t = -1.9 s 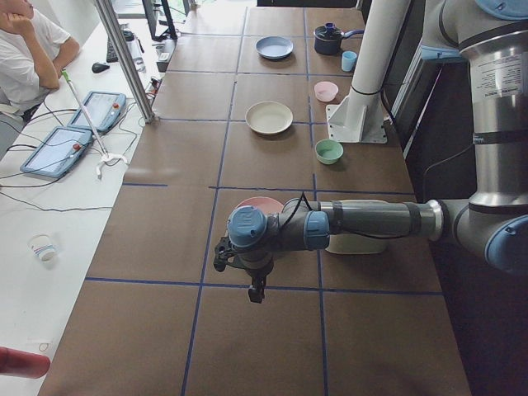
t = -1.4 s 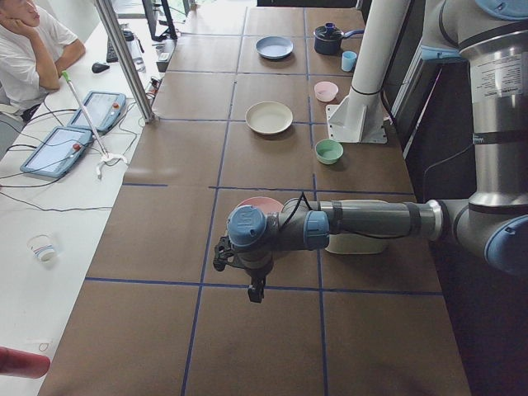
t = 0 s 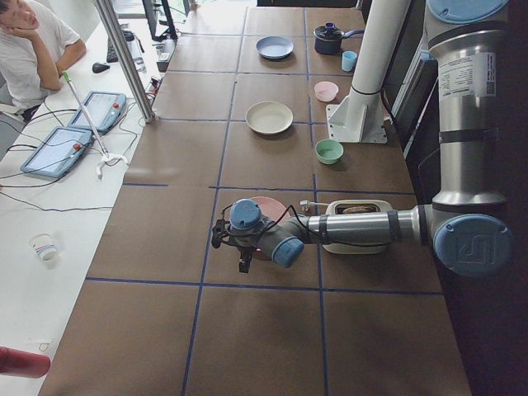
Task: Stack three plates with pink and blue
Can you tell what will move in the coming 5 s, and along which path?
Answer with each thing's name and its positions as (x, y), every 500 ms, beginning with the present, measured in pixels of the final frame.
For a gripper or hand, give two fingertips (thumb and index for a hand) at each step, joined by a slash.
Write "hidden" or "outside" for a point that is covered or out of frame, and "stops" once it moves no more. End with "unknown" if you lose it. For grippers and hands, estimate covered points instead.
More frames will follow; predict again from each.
pink plate: (262, 223) (262, 223) (262, 223) (263, 221) (265, 214) (267, 175) (269, 136) (270, 120) stops
robot's left gripper: (247, 267)/(252, 243) (258, 264)/(261, 241) (261, 259)/(263, 245) (262, 251)/(262, 249) (263, 235)/(263, 233) (254, 189)/(254, 187) (266, 145)/(266, 144) (275, 130)/(275, 129) (273, 130)/(273, 125) (253, 155)/(256, 137) (244, 212)/(254, 191)

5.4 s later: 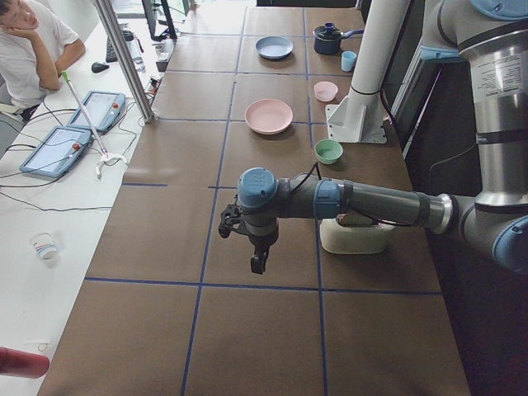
blue plate: (274, 47) (274, 47) (274, 47) (274, 47) (276, 49) (277, 51) (264, 56) (258, 70) (260, 90) (268, 112) (270, 116)
person's hand: (14, 31)/(2, 27) (14, 31)/(2, 28) (14, 31)/(2, 28) (14, 31)/(2, 28) (14, 31)/(2, 28) (14, 31)/(2, 27) (13, 25)/(2, 20) (17, 19)/(8, 15) (23, 17)/(18, 13) (30, 19)/(30, 13) (22, 21)/(16, 15)
robot's left gripper: (261, 267)/(270, 240) (268, 275)/(275, 246) (268, 274)/(275, 244) (269, 274)/(276, 245) (271, 275)/(277, 245) stops
robot's right gripper: (274, 6)/(273, 0) (272, 22)/(273, 17) (275, 37)/(276, 32) (278, 43)/(279, 38) (279, 44)/(279, 42) (278, 43)/(278, 43) (268, 47)/(269, 46) (264, 69)/(264, 69) (274, 93)/(274, 93) (276, 97)/(278, 96) (261, 82)/(265, 75)

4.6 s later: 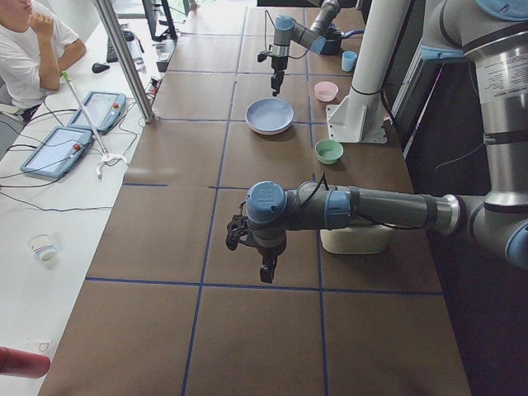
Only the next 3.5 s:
person's hand: (31, 20)/(32, 13) (21, 21)/(13, 15) (17, 22)/(6, 16) stops
robot's left gripper: (271, 277)/(277, 247) (270, 278)/(276, 249) (271, 282)/(276, 252) (271, 283)/(276, 253) (272, 282)/(277, 253) (273, 282)/(278, 253) (274, 284)/(279, 254) (275, 288)/(279, 258)
robot's right gripper: (275, 97)/(277, 95) (257, 76)/(261, 69) (248, 36)/(248, 27) (266, 10)/(262, 3) (276, 4)/outside stops

